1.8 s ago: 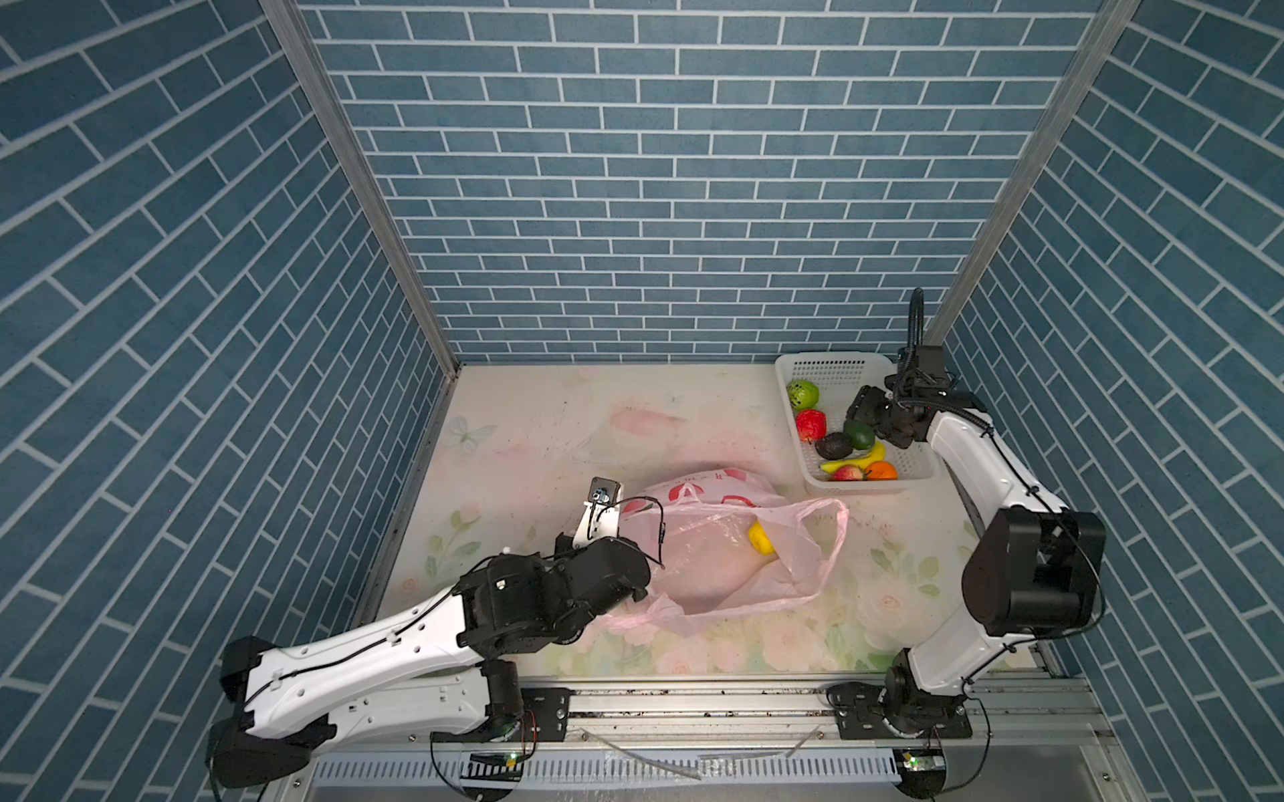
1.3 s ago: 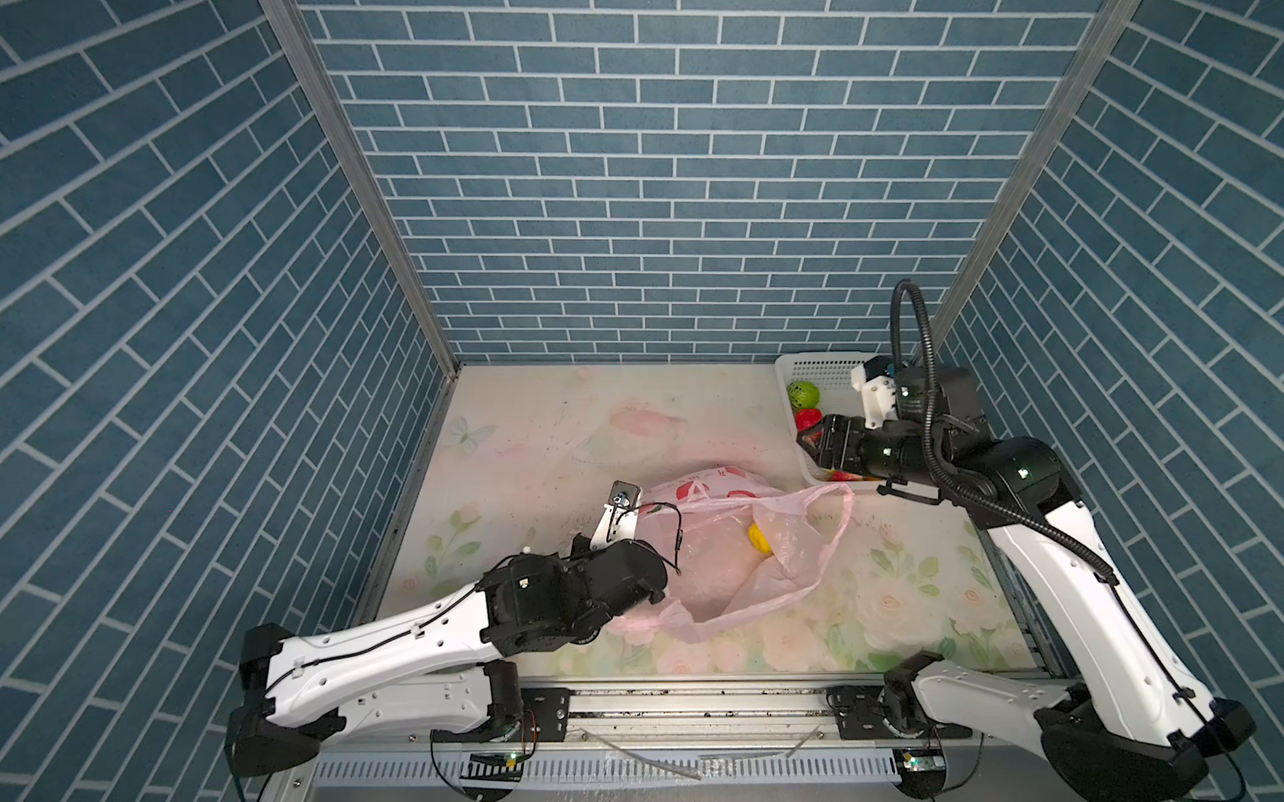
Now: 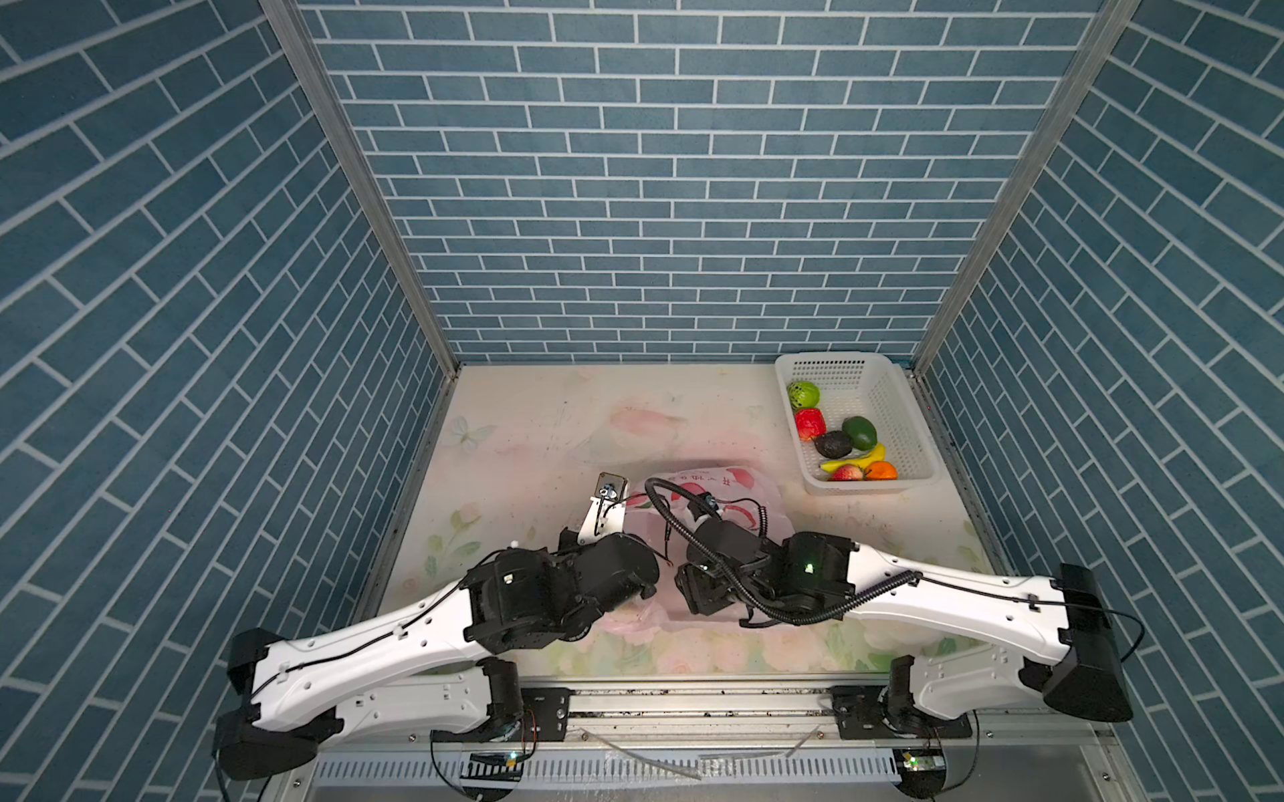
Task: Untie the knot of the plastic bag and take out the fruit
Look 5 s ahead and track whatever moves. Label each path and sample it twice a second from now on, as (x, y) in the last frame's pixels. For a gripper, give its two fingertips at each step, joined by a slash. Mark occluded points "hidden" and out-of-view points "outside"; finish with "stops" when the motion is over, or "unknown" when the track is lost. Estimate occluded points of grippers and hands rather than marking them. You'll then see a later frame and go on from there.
left gripper: (626, 575)/(634, 581) (623, 568)/(631, 574) (618, 565)/(626, 571) (613, 563)/(621, 568) (603, 567)/(611, 571) (625, 595)/(633, 599) (640, 611)/(648, 615) (654, 620)/(662, 624) (659, 621)/(667, 625) (666, 620)/(674, 624) (669, 621)/(677, 625)
right gripper: (678, 577)/(694, 608) (680, 585)/(699, 618) (680, 593)/(699, 625) (679, 586)/(693, 618) (686, 544)/(690, 575) (682, 511)/(686, 540) (701, 503)/(703, 533) (709, 500)/(714, 531) (710, 492)/(716, 522) (710, 479)/(714, 507) (709, 481)/(714, 509)

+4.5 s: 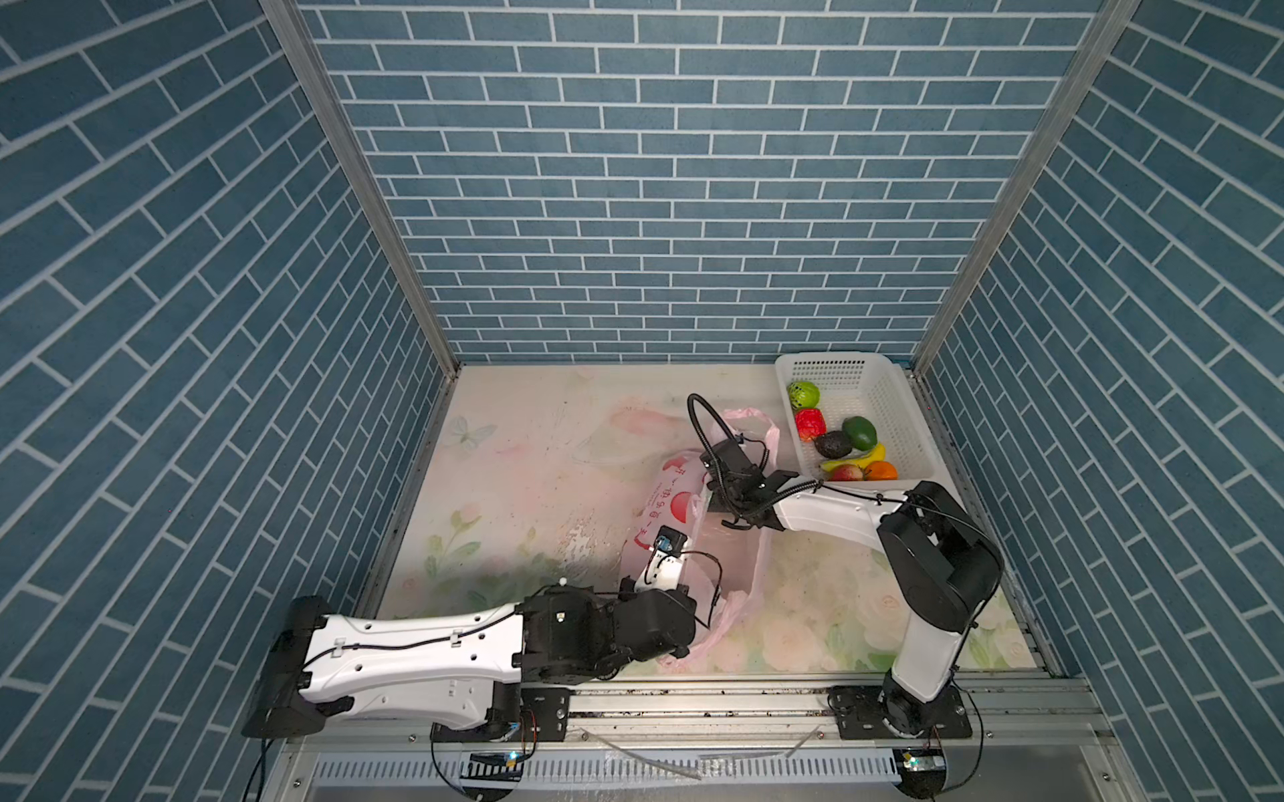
pink plastic bag: (704, 535) (703, 535) (702, 535) (703, 532) (703, 526) (703, 521) (706, 518) (704, 521) (704, 521) (704, 513) (705, 481)
yellow lemon-like fruit: hidden hidden hidden (711, 497) (707, 512) (759, 472) (829, 432) (859, 423) (844, 413) stops
left gripper: (666, 620)/(674, 624) (669, 621)/(677, 625) (665, 619)/(674, 623) (655, 614)/(663, 618) (642, 608)/(650, 612) (638, 603)/(646, 607) (634, 598)/(642, 602) (628, 595)/(636, 599) (628, 594)/(636, 598) (626, 577)/(634, 581) (627, 519)/(635, 523)
right gripper: (710, 479)/(714, 507) (709, 481)/(714, 509) (711, 480)/(712, 507) (707, 490)/(705, 520) (711, 498)/(706, 532) (766, 461)/(758, 492) (835, 420)/(825, 449) (863, 407)/(851, 435) (855, 398)/(848, 428) (841, 407)/(833, 435) (831, 439)/(821, 464)

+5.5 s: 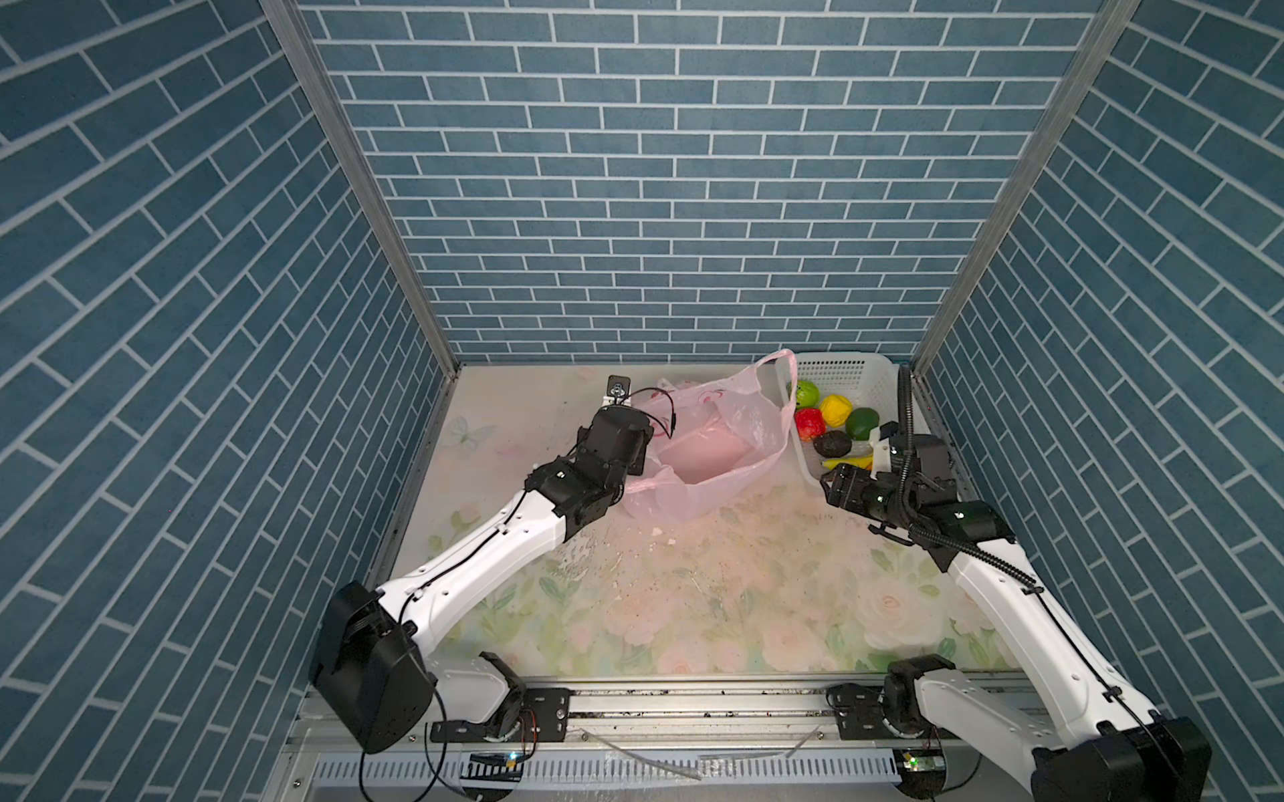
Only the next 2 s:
pink plastic bag: (706, 441) (696, 409) (694, 417) stops
left gripper: (632, 449)/(640, 453) (642, 431)/(650, 435) (576, 465)/(616, 463) (540, 473)/(592, 473) (505, 482)/(569, 483)
right gripper: (833, 469)/(825, 493) (833, 475)/(825, 499) (827, 475)/(821, 501) (841, 465)/(836, 492) (856, 455)/(852, 483)

